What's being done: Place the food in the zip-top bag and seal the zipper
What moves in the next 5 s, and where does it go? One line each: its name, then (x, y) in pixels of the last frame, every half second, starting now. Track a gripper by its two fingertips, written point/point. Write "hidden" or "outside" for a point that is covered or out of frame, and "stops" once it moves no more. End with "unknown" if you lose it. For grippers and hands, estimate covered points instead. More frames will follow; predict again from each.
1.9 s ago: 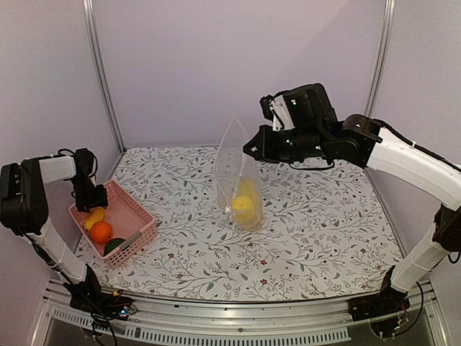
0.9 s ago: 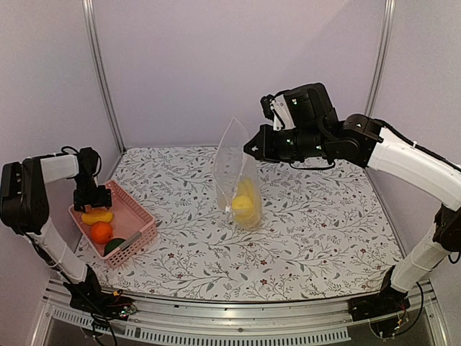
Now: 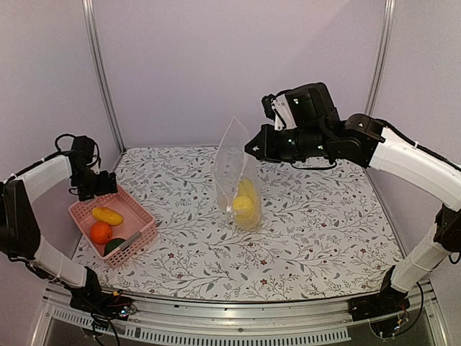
yellow-orange mango: (107, 216) (107, 216) (108, 217) (106, 212) (103, 194) (131, 171) (181, 147) (222, 140) (227, 149) (235, 184) (248, 196)
yellow bananas: (250, 201) (250, 201) (249, 203) (250, 203) (251, 203) (252, 204) (252, 205) (252, 205) (251, 203) (259, 203) (261, 204)
robot's left gripper: (93, 197)/(116, 191) (91, 217)/(111, 204) (99, 216)/(113, 207) (102, 218)/(114, 211) (94, 195)/(105, 187) (121, 175)/(132, 170) (176, 139)/(185, 139) (222, 138)/(231, 139) (227, 146)/(239, 147) (222, 156)/(242, 157) (223, 151)/(242, 152)

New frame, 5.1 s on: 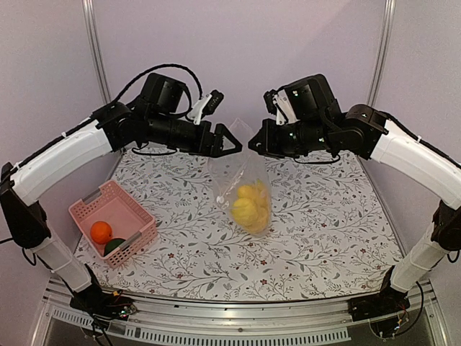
clear zip-top bag: (241, 179) (238, 179) (238, 179) (241, 179) (239, 179) (240, 179) (241, 179) (241, 179) (241, 180) (237, 181) (233, 185)
orange: (101, 232) (101, 232) (101, 232) (101, 232) (101, 232) (101, 232) (103, 228) (110, 196) (153, 167) (215, 151) (226, 196)
robot's left gripper: (221, 147)/(240, 148) (143, 131)/(162, 125) (89, 201)/(112, 188) (86, 212)/(106, 201) (90, 220)/(108, 210) (90, 230)/(109, 222) (93, 229)/(108, 223) (98, 192)/(112, 185) (144, 157)/(156, 151) (211, 133)/(225, 130) (214, 138)/(234, 137)

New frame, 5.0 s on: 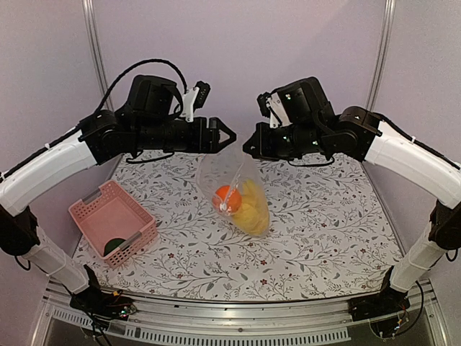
clear zip-top bag: (233, 185) (231, 180) (233, 173) (242, 165) (242, 166) (243, 168) (245, 171) (214, 217) (216, 216) (214, 211) (213, 211)
yellow-orange mango: (246, 205) (245, 202) (247, 195) (256, 188) (252, 188) (252, 191) (254, 196) (206, 241) (209, 240) (209, 234) (208, 234)
orange: (227, 200) (224, 195) (227, 186) (237, 178) (234, 176) (236, 176) (242, 177) (205, 227) (204, 223) (198, 221) (197, 221)
yellow lemon: (246, 216) (244, 213) (245, 205) (253, 197) (249, 197) (248, 199) (251, 202) (216, 231) (223, 229) (223, 219) (221, 218)
yellow lemon: (256, 223) (255, 220) (256, 213) (266, 205) (261, 206) (259, 209) (261, 214) (217, 257) (228, 253) (234, 240) (233, 239)
yellow bananas: (257, 204) (255, 201) (258, 194) (268, 187) (264, 189) (262, 193) (264, 198) (208, 259) (213, 260) (212, 254) (212, 254)
robot's left gripper: (214, 138)/(235, 138) (202, 130)/(230, 131) (169, 157)/(193, 153) (196, 182)/(216, 177) (220, 191)/(234, 189) (224, 180)/(232, 179) (226, 176)/(227, 176) (218, 162)/(219, 163) (212, 176)/(213, 176) (216, 161)/(217, 161) (215, 160)/(216, 160)
robot's right gripper: (245, 148)/(245, 148) (244, 142)/(244, 142) (243, 136)/(243, 136) (253, 130)/(253, 130) (254, 129)/(254, 129) (254, 129)/(254, 129) (255, 136)/(274, 140) (266, 138)/(288, 134) (232, 174)/(242, 156) (213, 187)/(236, 163) (199, 178)/(219, 157)

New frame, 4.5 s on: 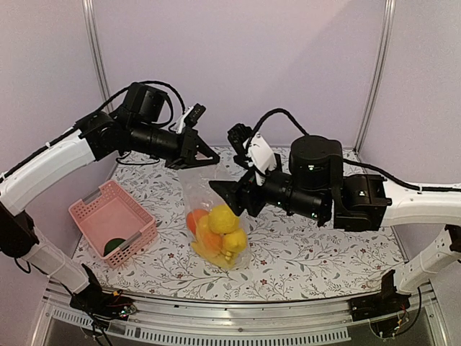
clear zip-top bag: (214, 211) (213, 211) (211, 210) (216, 199) (216, 198) (208, 213) (211, 220) (210, 225) (204, 226) stops
yellow-orange mango: (209, 234) (208, 234) (206, 234) (214, 226) (224, 232) (228, 247) (232, 253) (226, 259) (216, 259) stops
orange: (198, 221) (197, 221) (195, 220) (201, 212) (205, 221) (201, 242) (205, 248) (200, 252) (190, 251) stops
yellow lemon: (223, 219) (221, 218) (219, 218) (226, 209) (233, 212) (233, 224) (236, 230) (233, 236) (225, 237) stops
yellow lemon: (234, 240) (233, 239) (231, 239) (240, 226) (250, 225) (253, 231) (257, 236) (252, 245) (242, 247) stops
yellow bananas: (212, 254) (212, 254) (212, 253) (220, 243) (230, 246) (236, 257) (240, 263) (232, 272) (220, 272) stops
robot's left gripper: (216, 160)/(217, 160) (215, 160)/(216, 159) (212, 159)/(213, 158) (193, 156)/(210, 147) (173, 130)/(181, 142) (204, 150)/(208, 168) (219, 171)/(220, 177) (216, 181)/(216, 181) (215, 180)/(215, 180) (215, 179)/(215, 179) (213, 175)/(216, 183)
robot's right gripper: (211, 183)/(235, 159) (199, 176)/(217, 157) (207, 173)/(216, 163) (219, 167)/(219, 167) (227, 168)/(227, 168) (224, 180)/(224, 180) (224, 183)/(224, 183) (229, 189)/(232, 183) (231, 185)/(237, 176) (226, 186)/(229, 181) (227, 181)/(227, 181)

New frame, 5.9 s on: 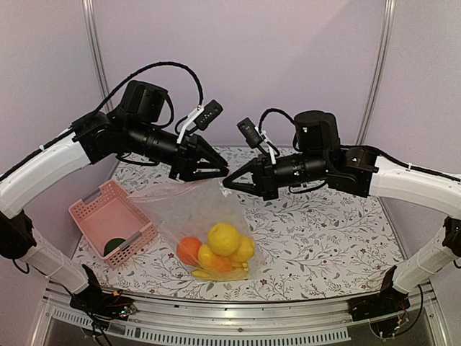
clear zip-top bag: (203, 226) (203, 226) (204, 225) (206, 221) (207, 211) (216, 204) (232, 197) (242, 193) (243, 191) (229, 199) (217, 208)
yellow-orange mango: (215, 260) (215, 261) (215, 262) (219, 258) (220, 246) (229, 240) (241, 231) (249, 226) (250, 224) (245, 214) (226, 213)
orange: (190, 251) (190, 250) (191, 249) (194, 246) (195, 237) (202, 235) (215, 227) (224, 221) (226, 219) (225, 224) (213, 224)
yellow lemon: (223, 239) (223, 239) (223, 240) (226, 236) (228, 225) (239, 218) (253, 210) (262, 206) (263, 203) (239, 197) (225, 195)
yellow lemon: (241, 249) (241, 249) (241, 249) (244, 244) (246, 232) (253, 225) (264, 217) (272, 213) (273, 211) (255, 207) (244, 203)
yellow bananas: (220, 272) (220, 272) (221, 272) (224, 269) (225, 257) (232, 251) (243, 243) (250, 238) (251, 236) (254, 231) (246, 223)
robot's left gripper: (226, 166)/(227, 173) (226, 170)/(226, 171) (224, 171)/(224, 172) (219, 170)/(220, 171) (210, 168)/(211, 169) (205, 170)/(206, 171) (201, 168)/(201, 169) (190, 168)/(191, 169) (189, 169)/(190, 169) (182, 162)/(194, 173) (145, 159)/(166, 158)
robot's right gripper: (224, 184)/(224, 184) (225, 185)/(225, 185) (227, 184)/(227, 184) (230, 180)/(230, 180) (237, 171)/(237, 171) (254, 163)/(254, 163) (272, 156)/(272, 156) (290, 152)/(290, 152) (289, 154)/(289, 154) (283, 154)/(307, 155) (296, 150)/(322, 153)

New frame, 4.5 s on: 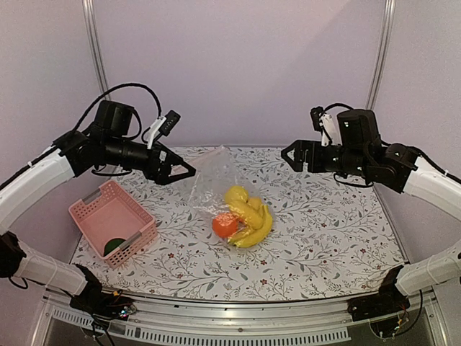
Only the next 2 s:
clear zip-top bag: (228, 200) (216, 209) stops
yellow-orange mango: (245, 213) (225, 213) stops
orange: (225, 224) (213, 224) stops
yellow lemon: (236, 197) (224, 195) stops
yellow lemon: (253, 206) (244, 203) stops
yellow bananas: (254, 230) (246, 222) stops
robot's left gripper: (181, 161)/(194, 172) (141, 160)/(163, 158) (92, 173)/(113, 161) (86, 186)/(109, 178) (85, 186)/(109, 180)
robot's right gripper: (283, 154)/(308, 154) (298, 149)/(324, 154) (348, 160)/(372, 170) (365, 174)/(388, 181) (368, 185)/(392, 191)

